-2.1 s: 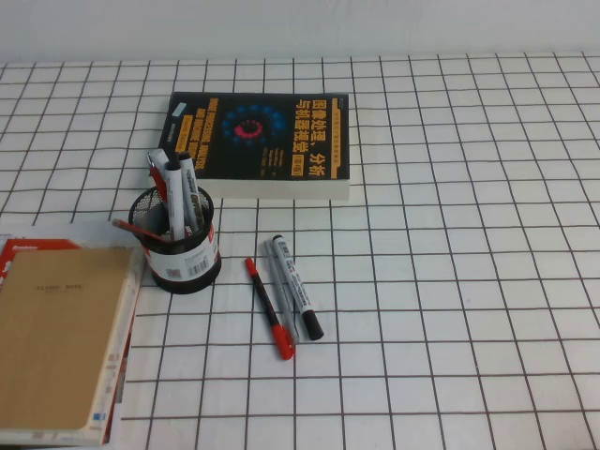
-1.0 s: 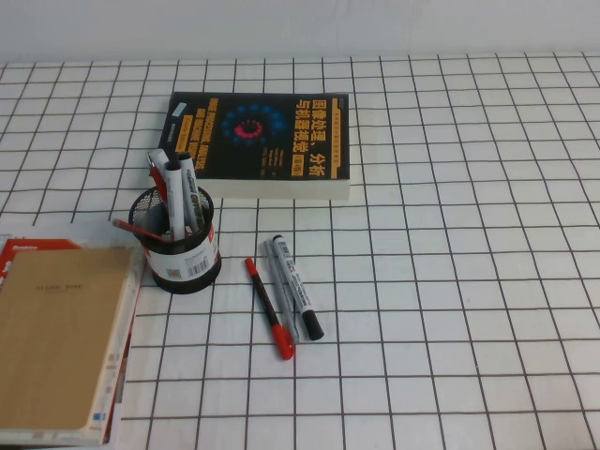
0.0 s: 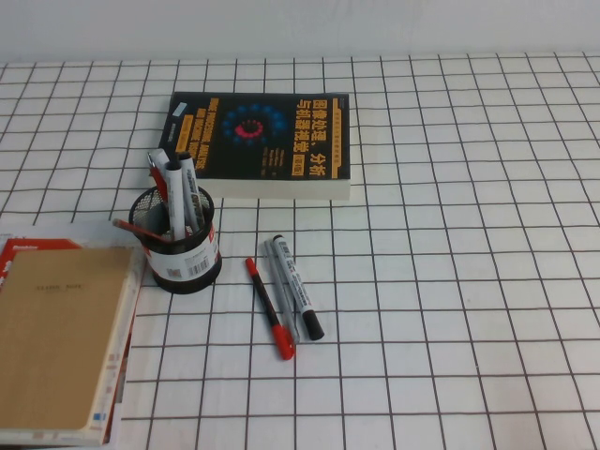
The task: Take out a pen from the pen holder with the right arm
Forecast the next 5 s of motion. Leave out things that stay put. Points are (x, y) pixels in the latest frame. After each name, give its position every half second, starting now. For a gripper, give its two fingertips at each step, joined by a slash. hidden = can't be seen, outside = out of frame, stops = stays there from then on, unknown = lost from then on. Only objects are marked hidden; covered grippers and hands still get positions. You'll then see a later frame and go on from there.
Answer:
red pencil with eraser: (155, 238) (155, 238) (155, 238) (155, 238) (155, 238) (155, 238) (155, 238) (155, 238) (157, 234) (147, 193) (179, 182)
black robot gripper: outside outside (591, 292)/(592, 279) (386, 249)/(392, 237) (242, 246)/(260, 230) (160, 248)/(193, 223) (106, 243)/(147, 213) (110, 225)/(143, 202) (128, 209)/(138, 202) (123, 160)/(135, 154) (160, 144)/(173, 139)

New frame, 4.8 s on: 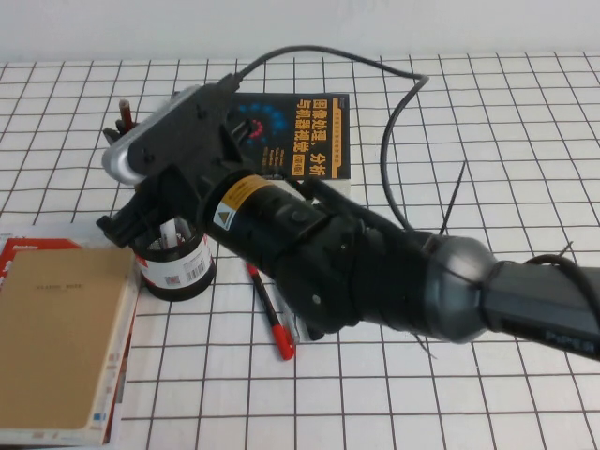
red pencil with eraser: (142, 169) (234, 201) (284, 267) (263, 304) (245, 315) (225, 319) stops
black robot gripper: (120, 130)/(133, 125) (220, 164)/(232, 160) (272, 239)/(283, 236) (246, 270)/(258, 266) (228, 279)/(246, 273) (231, 272)/(268, 262) (297, 247)/(335, 239) (395, 265)/(426, 251) (500, 352)/(525, 332) (557, 333)/(575, 315) outside

